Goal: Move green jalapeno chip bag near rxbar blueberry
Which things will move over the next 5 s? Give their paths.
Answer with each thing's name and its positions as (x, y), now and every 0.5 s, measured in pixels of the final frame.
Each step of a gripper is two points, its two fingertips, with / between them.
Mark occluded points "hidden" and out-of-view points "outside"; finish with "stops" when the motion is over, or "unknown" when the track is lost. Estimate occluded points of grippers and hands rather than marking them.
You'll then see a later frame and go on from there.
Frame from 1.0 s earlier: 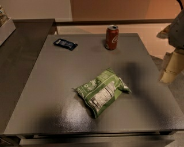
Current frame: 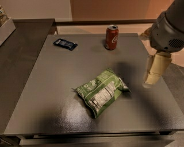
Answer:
green jalapeno chip bag: (101, 92) (101, 92) (101, 92) (101, 92) (101, 92) (101, 92) (101, 91) (100, 87) (98, 82) (88, 71) (78, 59)
robot gripper with beige fingers: (147, 86)/(140, 38) (133, 91)/(121, 44) (124, 99)/(106, 54) (121, 105)/(101, 61) (118, 111)/(96, 69) (117, 110)/(97, 71) (114, 106)/(98, 74) (110, 97)/(99, 74) (105, 87)/(99, 75) (95, 76)/(90, 64) (84, 64)/(81, 53)

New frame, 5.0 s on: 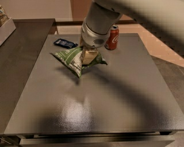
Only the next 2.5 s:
green jalapeno chip bag: (78, 59) (70, 54) (67, 51) (68, 49) (69, 47) (69, 47)
robot gripper with beige fingers: (84, 64)/(81, 53) (75, 59)/(73, 49) (72, 56)/(71, 46) (72, 53)/(71, 45) (73, 50)/(72, 43) (73, 50)/(72, 43)

